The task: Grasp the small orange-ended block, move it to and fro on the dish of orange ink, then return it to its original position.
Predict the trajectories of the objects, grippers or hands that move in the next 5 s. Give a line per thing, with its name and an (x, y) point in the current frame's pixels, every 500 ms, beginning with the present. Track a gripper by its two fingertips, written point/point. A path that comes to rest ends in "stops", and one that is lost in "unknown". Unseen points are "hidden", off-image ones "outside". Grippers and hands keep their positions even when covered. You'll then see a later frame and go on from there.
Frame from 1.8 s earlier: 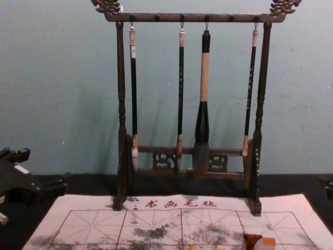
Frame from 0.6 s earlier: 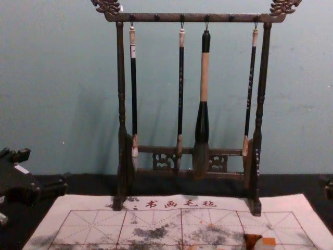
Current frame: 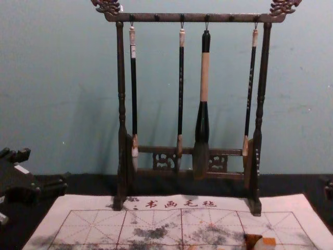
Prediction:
robot's right gripper: (323, 178)/outside (324, 207)/outside outside/(332, 206) outside/(282, 206) outside/(261, 205) outside/(252, 214) outside/(253, 213) outside/(255, 217) outside/(255, 218) outside/(253, 225) (254, 249)/(254, 236)

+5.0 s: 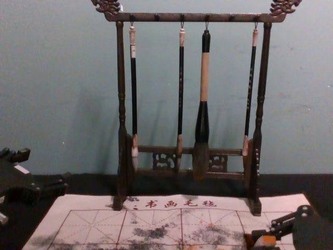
small orange-ended block: (265, 244) (265, 243) (251, 231) (236, 219) (220, 214) (197, 231) (184, 239) (182, 241) (192, 239) (194, 243) (193, 246)
robot's right gripper: (254, 249)/(254, 236) (255, 246)/(256, 239) (256, 223)/(256, 216) (253, 199)/(254, 193) (211, 203)/(213, 198) (190, 221)/(192, 216) (176, 231)/(178, 226) (174, 235)/(177, 230) (184, 232)/(186, 227) (191, 241)/(193, 236) outside/(184, 245)

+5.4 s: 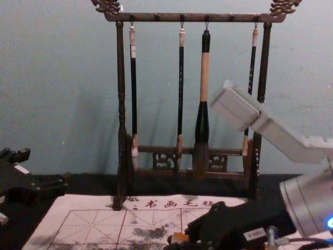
small orange-ended block: (180, 245) (180, 241) (192, 241) (196, 243) (190, 246) (177, 244) (180, 241) (188, 241) (188, 244) (186, 246) (180, 244)
robot's right gripper: (169, 249)/(171, 244) (168, 238)/(170, 232) (183, 232)/(185, 227) (192, 243)/(194, 237) outside/(181, 246) (165, 246)/(167, 240) (170, 235)/(172, 230) (186, 236)/(188, 230) (190, 247)/(191, 241) outside/(175, 247) (162, 245)/(164, 239)

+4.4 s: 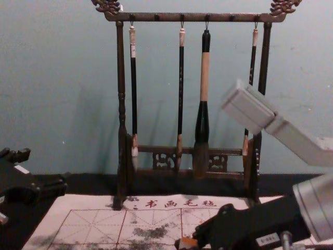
small orange-ended block: (187, 247) (181, 244) (175, 242) (184, 236) (190, 216) (234, 195) (249, 200) (257, 212) (265, 223) (259, 230) (253, 235)
robot's right gripper: outside/(179, 248) (162, 246)/(164, 240) (166, 238)/(169, 232) (175, 234)/(178, 228) (183, 206)/(185, 202) (226, 178)/(230, 174) (265, 193)/(269, 190) (265, 204)/(268, 201) (259, 208)/(263, 205) (253, 217)/(257, 214) (246, 225)/(250, 222)

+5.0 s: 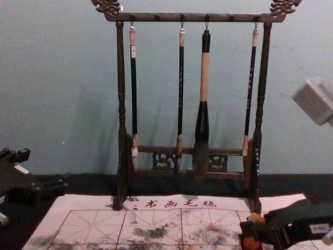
small orange-ended block: (253, 235) (253, 237) (254, 238) (257, 239) (265, 240) stops
robot's right gripper: (246, 225)/(250, 222) (247, 230)/(251, 226) (247, 230)/(251, 226) (242, 233)/(252, 223) (235, 240)/(258, 217) (230, 216)/(260, 190) (279, 166)/(319, 143) (298, 196)/outside stops

